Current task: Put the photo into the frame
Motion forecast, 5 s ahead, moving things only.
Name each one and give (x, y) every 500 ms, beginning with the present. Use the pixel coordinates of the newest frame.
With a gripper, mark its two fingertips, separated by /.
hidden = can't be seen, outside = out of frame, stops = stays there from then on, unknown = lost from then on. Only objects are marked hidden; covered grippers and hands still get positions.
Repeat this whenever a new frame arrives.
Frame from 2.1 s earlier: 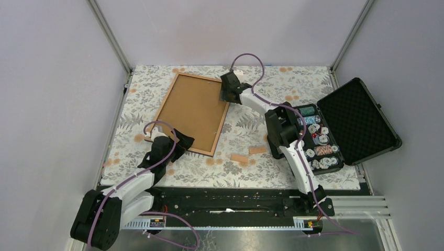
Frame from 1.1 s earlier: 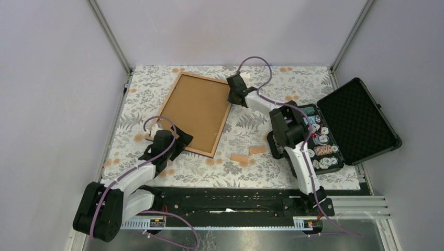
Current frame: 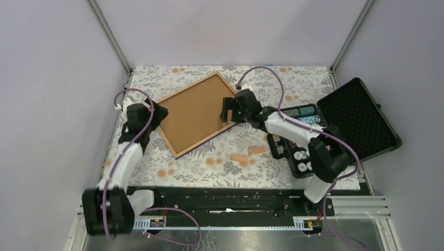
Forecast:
robot's left gripper: (154, 123)/(167, 110) (196, 159)/(210, 153) (199, 150)/(212, 141) (188, 143)/(200, 133) (188, 143)/(200, 133) (188, 143)/(200, 133) (187, 143)/(199, 133) (182, 142)/(194, 131) (171, 134)/(181, 121) (171, 139)/(181, 127) (177, 147)/(188, 136)
robot's right gripper: (221, 117)/(239, 117) (231, 91)/(248, 90) (237, 102)/(243, 102) (235, 110)/(247, 111) (233, 103)/(244, 104) (234, 104)/(240, 104) (236, 106)/(239, 106) (235, 117)/(239, 118) (220, 140)/(224, 140) (206, 131)/(223, 126) (228, 102)/(247, 104)

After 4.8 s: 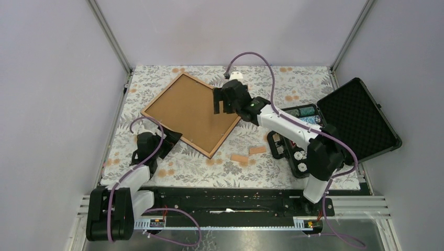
picture frame with photo: (194, 111) (194, 111) (194, 111) (194, 111) (194, 111) (196, 111) (197, 112) (197, 113) (199, 110) (199, 97) (179, 101)
robot's left gripper: (171, 146)/(181, 134) (192, 139)/(206, 135) (215, 136)/(228, 140) (216, 143)/(225, 146) (218, 144)/(220, 145) (219, 142)/(222, 143) (221, 137)/(224, 139) (222, 139)/(225, 140) (216, 134)/(230, 139) (202, 122)/(217, 128) (163, 113)/(179, 120)
robot's right gripper: (216, 106)/(236, 103) (242, 112)/(260, 116) (254, 110)/(270, 115) (256, 110)/(271, 116) (254, 110)/(269, 116) (246, 108)/(257, 118) (227, 117)/(235, 127) (227, 114)/(230, 119) (229, 112)/(231, 114) (228, 96)/(231, 95) (214, 106)/(216, 102)

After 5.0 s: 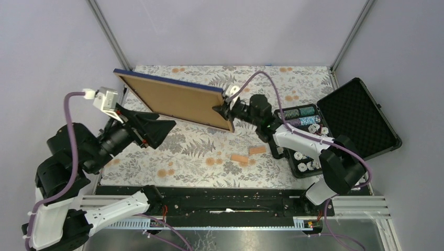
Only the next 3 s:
picture frame with photo: (177, 101) (161, 112) (170, 113) (174, 115) (175, 120) stops
robot's left gripper: (162, 113)/(177, 120) (152, 113)/(168, 117) (158, 119)/(174, 122) (154, 120)/(170, 123) (155, 120)/(172, 123) (154, 119)/(171, 122) (126, 89)/(142, 92)
robot's right gripper: (213, 107)/(215, 103) (192, 125)/(194, 121) (184, 131)/(185, 128) (187, 140)/(185, 135) (187, 152)/(185, 136) (196, 156)/(203, 135) (245, 99)/(271, 86)

